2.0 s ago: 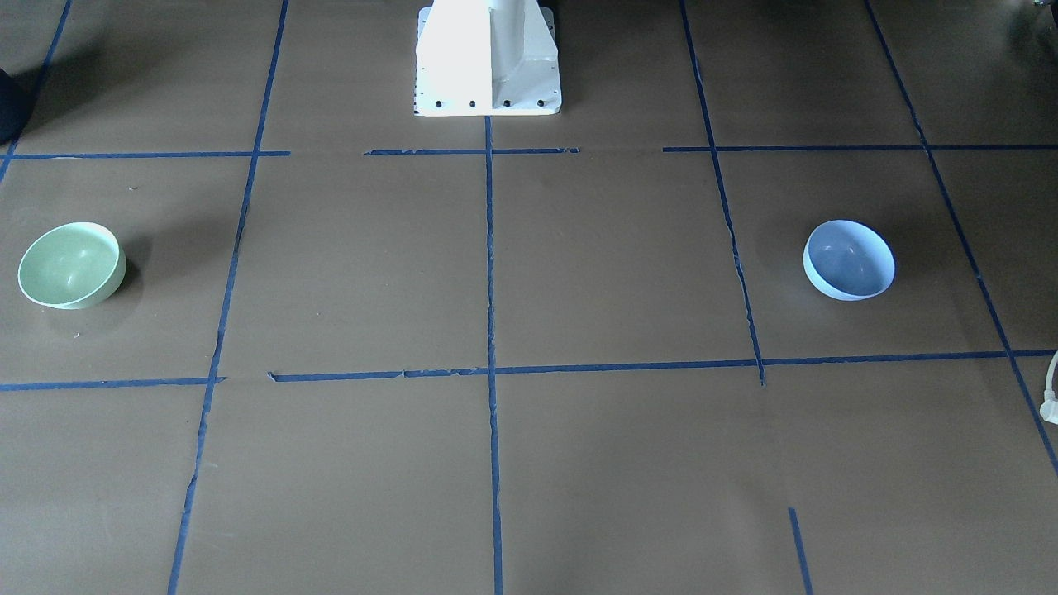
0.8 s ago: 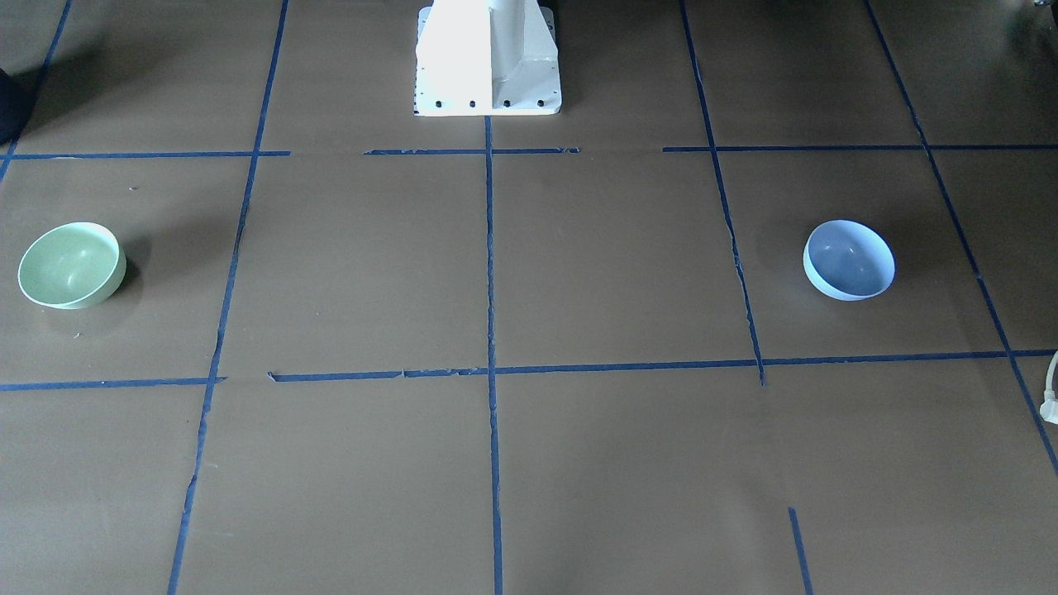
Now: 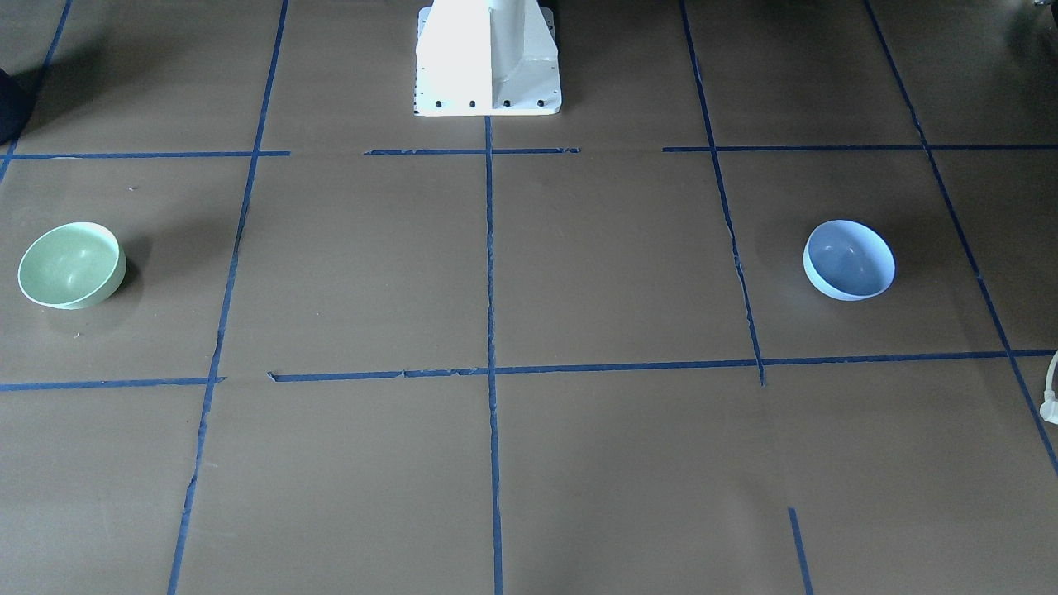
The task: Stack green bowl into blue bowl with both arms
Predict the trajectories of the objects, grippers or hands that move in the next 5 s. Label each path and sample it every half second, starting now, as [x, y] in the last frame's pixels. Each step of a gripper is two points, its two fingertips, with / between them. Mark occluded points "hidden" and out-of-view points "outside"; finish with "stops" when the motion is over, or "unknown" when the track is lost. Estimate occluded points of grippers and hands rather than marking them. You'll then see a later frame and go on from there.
blue bowl: [848, 259] [848, 259] [848, 259] [848, 259] [848, 259] [834, 262] [807, 267] [690, 263] [553, 257] [491, 259] [489, 263]
robot's left gripper: outside [1035, 221]/[991, 224] [943, 235]/[902, 241] [908, 245]/[866, 250] [891, 252]/[855, 256] [863, 257]/[860, 257] [809, 262]/[807, 263] [628, 251]/[626, 252] [534, 243]/[532, 244] [525, 245]/[513, 249] [562, 231]/[514, 244]

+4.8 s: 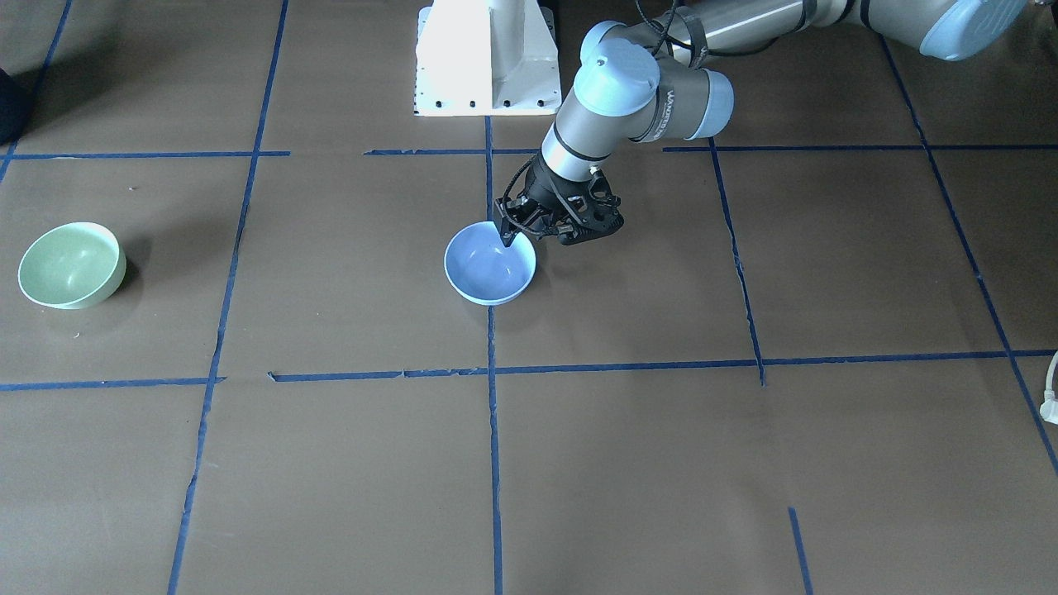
green bowl: [71, 266] [71, 266] [71, 266] [71, 266] [71, 266] [90, 269] [127, 274] [186, 275] [309, 265] [432, 256] [475, 246]
robot's left gripper: [536, 236]/[501, 244] [610, 222]/[557, 238] [694, 192]/[639, 205] [728, 187]/[671, 199] [731, 188]/[674, 200] [732, 188]/[674, 200] [755, 196]/[698, 208] [810, 220]/[753, 236] [850, 246]/[790, 263] [940, 269]/[873, 281] [983, 280]/[914, 293]
robot's right gripper: outside outside [3, 262]/outside [48, 271]/[3, 273] [59, 272]/[17, 273] [54, 274]/[45, 275] [79, 276]/[77, 276] [155, 288]/[153, 289] [300, 293]/[298, 294] [413, 274]/[410, 275] [445, 252]/[442, 253]

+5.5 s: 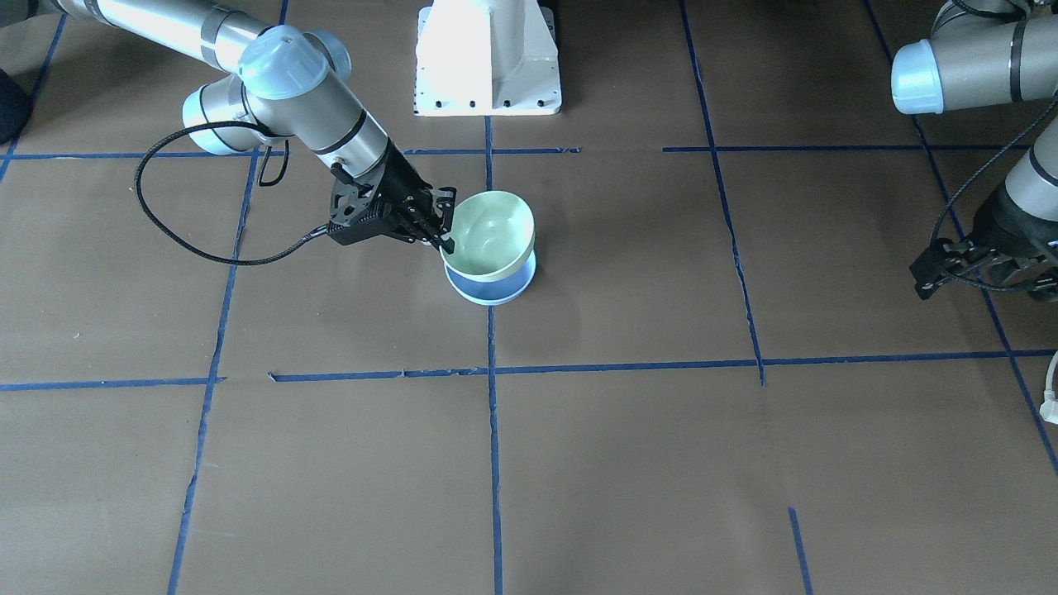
green bowl: [488, 236] [486, 258] stops
robot's left gripper: [990, 281]/[921, 295] [992, 281]/[923, 295] [994, 279]/[926, 293] [1053, 270]/[980, 274] outside outside outside outside stops
robot's right gripper: [455, 248]/[453, 249] [471, 249]/[435, 257] [452, 262]/[400, 270] [340, 297]/[279, 309] [118, 313]/[48, 336] outside outside outside outside outside outside

